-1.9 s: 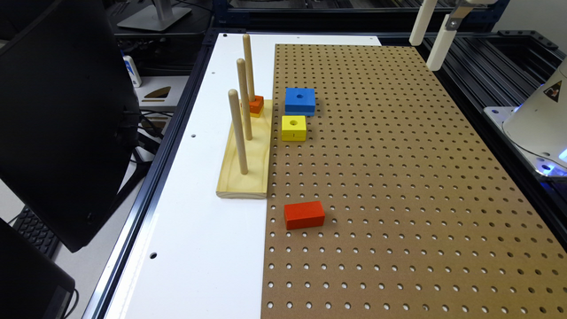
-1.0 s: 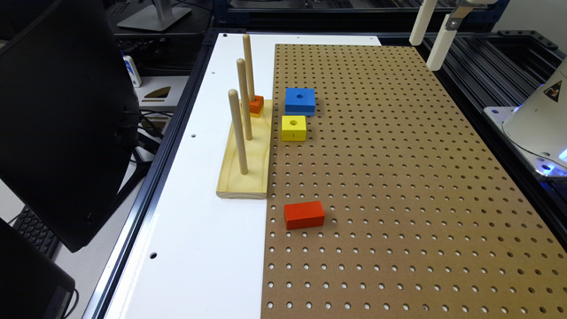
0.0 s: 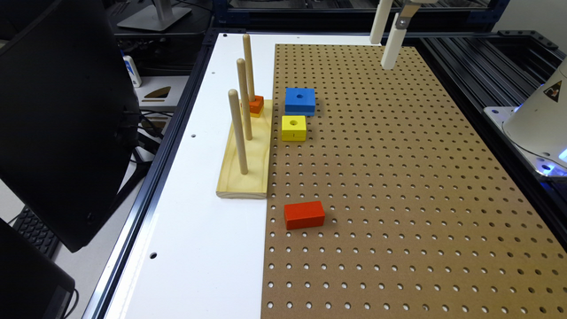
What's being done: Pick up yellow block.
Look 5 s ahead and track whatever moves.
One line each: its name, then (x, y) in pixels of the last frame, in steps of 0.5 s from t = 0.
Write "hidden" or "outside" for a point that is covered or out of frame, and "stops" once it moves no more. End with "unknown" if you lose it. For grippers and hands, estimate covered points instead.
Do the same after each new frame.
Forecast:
gripper: (378, 50) (376, 49) (375, 48) (371, 49) (363, 47) (348, 50) (340, 48) (329, 52) (327, 62) (321, 73) (309, 75)

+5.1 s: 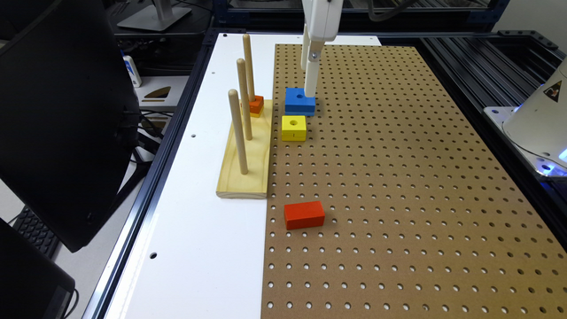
gripper: (309, 77) (307, 89) (304, 102) (304, 109) (303, 120) (302, 121) (295, 119) (294, 124) stops

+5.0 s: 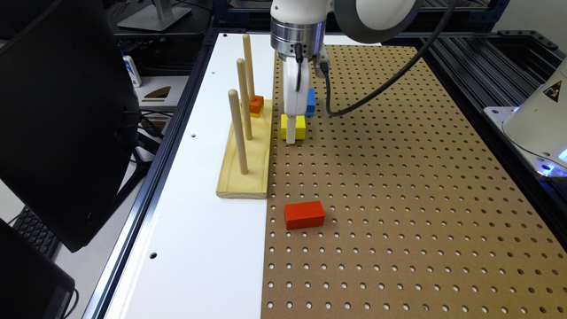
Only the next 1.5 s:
yellow block: (293, 127) (293, 113) (296, 88) (299, 72)
gripper: (291, 127) (291, 107) (293, 89) unknown

